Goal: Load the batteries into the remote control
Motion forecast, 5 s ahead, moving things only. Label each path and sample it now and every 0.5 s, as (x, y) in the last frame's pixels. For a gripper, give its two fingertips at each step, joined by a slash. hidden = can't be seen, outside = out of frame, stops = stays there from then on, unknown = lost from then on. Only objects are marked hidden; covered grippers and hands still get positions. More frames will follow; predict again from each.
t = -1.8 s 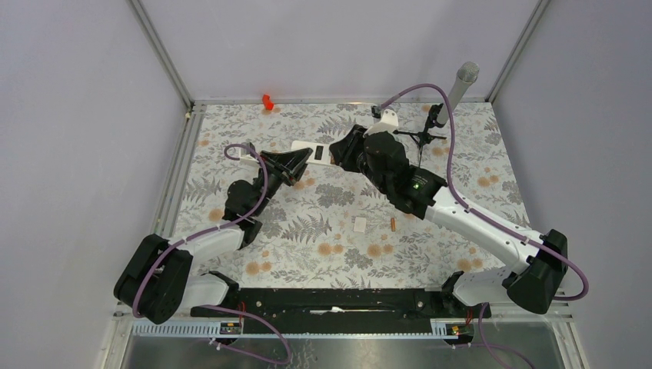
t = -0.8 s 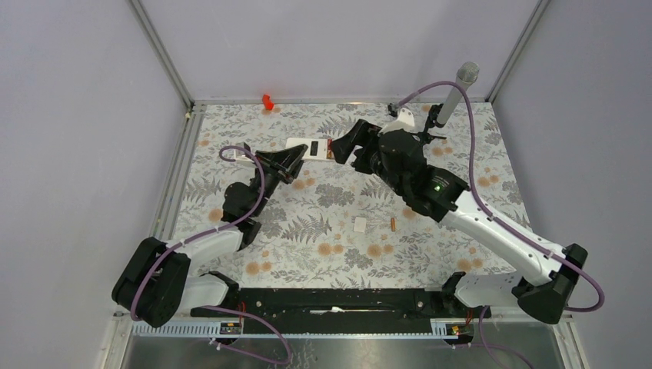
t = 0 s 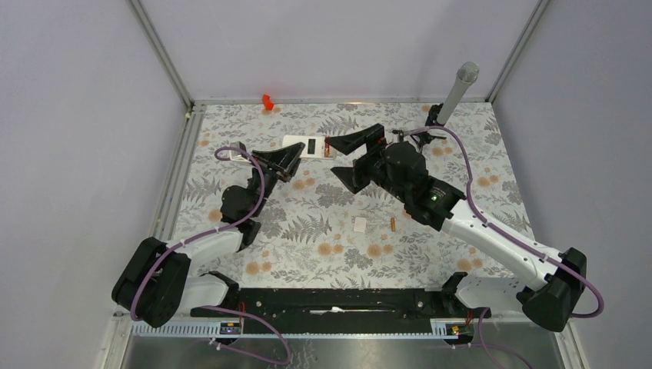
white remote control: (309, 147) (309, 148) (309, 149) (309, 148) (310, 148) (310, 152) (310, 158) (316, 167) (319, 170) (319, 169) (316, 174)
orange battery: (327, 149) (327, 148) (327, 148) (326, 149) (328, 151) (327, 153) (327, 159) (332, 172) (336, 177) stops
robot's left gripper: (304, 144)/(302, 142) (303, 145)/(302, 144) (304, 146)/(302, 144) (303, 145)/(302, 144) (304, 145)/(302, 143) (304, 145)/(303, 144) (303, 154)/(302, 153) (313, 165)/(312, 163) stops
robot's right gripper: (327, 139)/(333, 166) (331, 130)/(331, 157) (327, 134)/(327, 153) (326, 138)/(326, 152) (326, 140)/(326, 152) (326, 136)/(328, 162) (339, 149)/(350, 166) (331, 173)/(344, 175) (339, 171)/(343, 171) (338, 168)/(341, 168) (339, 174)/(357, 175)

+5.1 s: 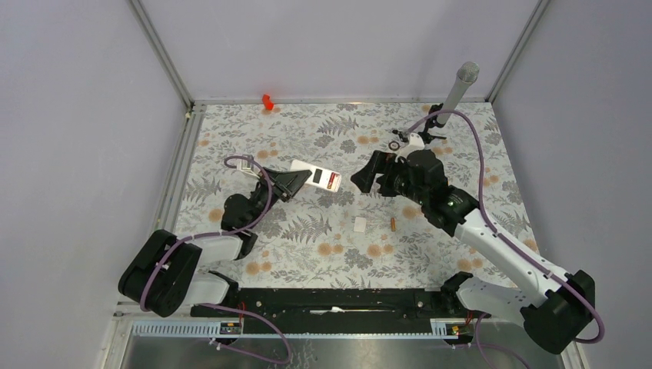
white remote control: (316, 175) (309, 180) (307, 184) (307, 186) (300, 182) (294, 180) (291, 180) stops
orange battery: (331, 180) (324, 185) (323, 189) (322, 191) (315, 187) (310, 185) (307, 184) (305, 184) stops
orange battery: (393, 224) (393, 224) (393, 224) (393, 224) (395, 224) (395, 224) hidden hidden hidden hidden (368, 184)
robot's left gripper: (310, 171)/(310, 170) (302, 177)/(303, 176) (301, 181)/(302, 180) (300, 181)/(302, 180) (295, 177)/(296, 176) (288, 177)/(289, 175) (286, 177)/(287, 176) (284, 177)/(286, 175) stops
robot's right gripper: (352, 177)/(376, 179) (385, 221)/(402, 222) (392, 223)/(393, 223) (392, 220)/(401, 227) (382, 198)/(402, 197) (392, 225)/(402, 205) (399, 228)/(404, 207) (396, 228)/(399, 212) (392, 223)/(393, 220) (389, 221)/(389, 219) (372, 187)/(372, 187)

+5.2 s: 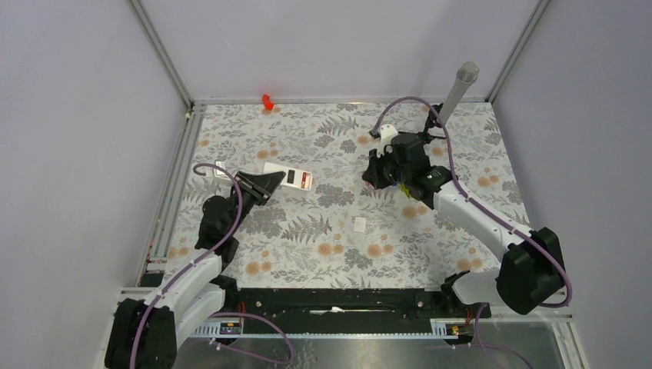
white remote control: (287, 176) (300, 182) (309, 185) (310, 184) (310, 185) (310, 185) (312, 186) (318, 191) (320, 196) (322, 200) (323, 202)
orange battery: (304, 179) (315, 186) (323, 192) (324, 190) (324, 190) (324, 193) (326, 194) (330, 200) hidden hidden hidden
orange battery: (368, 184) (335, 195) (327, 200) (327, 199) (325, 196) (326, 195) (328, 195) (333, 202) hidden hidden hidden
robot's left gripper: (281, 173)/(283, 172) (294, 179)/(294, 177) (303, 182)/(304, 180) (304, 180)/(305, 178) (304, 181)/(305, 179) (305, 182)/(306, 180) (305, 180)/(306, 178) (317, 189)/(318, 187) (321, 197)/(322, 195) stops
robot's right gripper: (365, 176)/(365, 176) (337, 189)/(337, 189) (327, 195)/(327, 195) (327, 196)/(327, 196) (326, 194)/(326, 194) (324, 189)/(330, 194) (325, 186)/(332, 193) (328, 197)/(350, 194) (329, 221)/(346, 210) (329, 223)/(341, 215) (330, 223)/(338, 218)

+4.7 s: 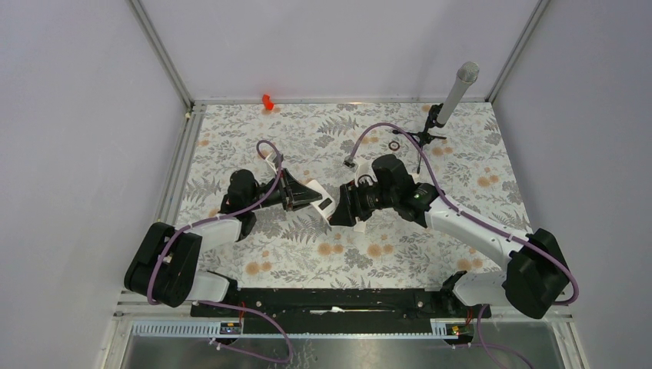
white remote control: (323, 202) (323, 203) (323, 204) (318, 201) (313, 197) (301, 193) (292, 192) stops
robot's left gripper: (321, 197)/(322, 195) (321, 199)/(322, 197) (321, 199)/(322, 197) (321, 200)/(322, 198) (318, 197)/(318, 196) (290, 186)/(292, 185) (286, 189)/(288, 187) stops
robot's right gripper: (330, 222)/(339, 216) (329, 224)/(338, 219) (326, 225)/(337, 217) (329, 222)/(335, 219) (332, 209)/(346, 204) (355, 217)/(372, 203) (360, 231)/(365, 212) (362, 232)/(365, 213) (361, 231)/(364, 214) (360, 229)/(362, 215) (355, 221)/(359, 207)

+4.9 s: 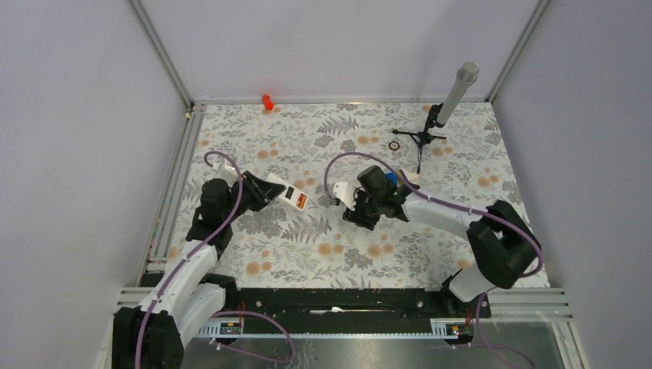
white remote control: (287, 192) (307, 196) (318, 197) (322, 196) stops
orange battery: (300, 200) (319, 205) (329, 207) (332, 207) hidden hidden hidden hidden hidden hidden hidden
orange battery: (303, 202) (322, 207) (331, 209) (334, 210) hidden hidden hidden hidden hidden hidden hidden
robot's left gripper: (281, 187)/(283, 186) (305, 192)/(307, 191) (316, 192)/(318, 192) stops
robot's right gripper: (357, 224)/(360, 210) (344, 212)/(352, 199) (338, 219)/(347, 206) (337, 218)/(345, 206) (335, 217)/(344, 205) stops

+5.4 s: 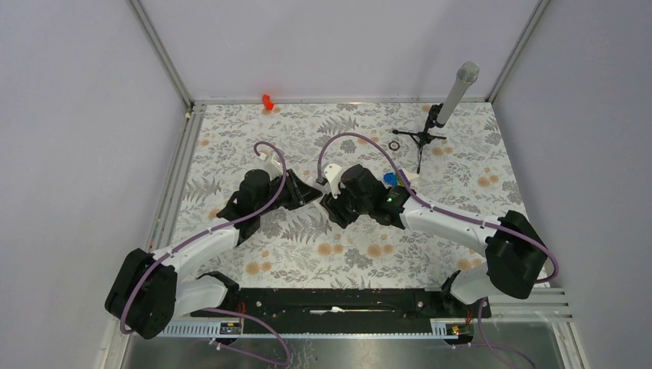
white remote control: (324, 201) (323, 200) (320, 198) (318, 194) (316, 189) (316, 183) (313, 182) (309, 175) (308, 168) (310, 173) (316, 187)
white battery cover: hidden hidden hidden (328, 208) (327, 203) (329, 195) (328, 193) (325, 184) (324, 177) (325, 184) (327, 202)
robot's left gripper: (320, 194)/(322, 193) (318, 193)/(321, 192) (317, 191)/(319, 189) (311, 186)/(313, 185) (311, 183)/(312, 181) (310, 178)/(310, 176) (307, 177)/(307, 174) (304, 172)/(304, 169) (304, 164)/(304, 161) (309, 167)/(310, 165) (314, 184)/(315, 185)
robot's right gripper: (331, 217)/(339, 205) (328, 218)/(339, 204) (321, 215)/(338, 198) (313, 199)/(337, 184) (328, 187)/(351, 187) (324, 191)/(335, 198) (330, 190)/(334, 195) (324, 184)/(326, 186) (321, 172)/(323, 174) (321, 179)/(330, 183) (326, 200)/(338, 188)

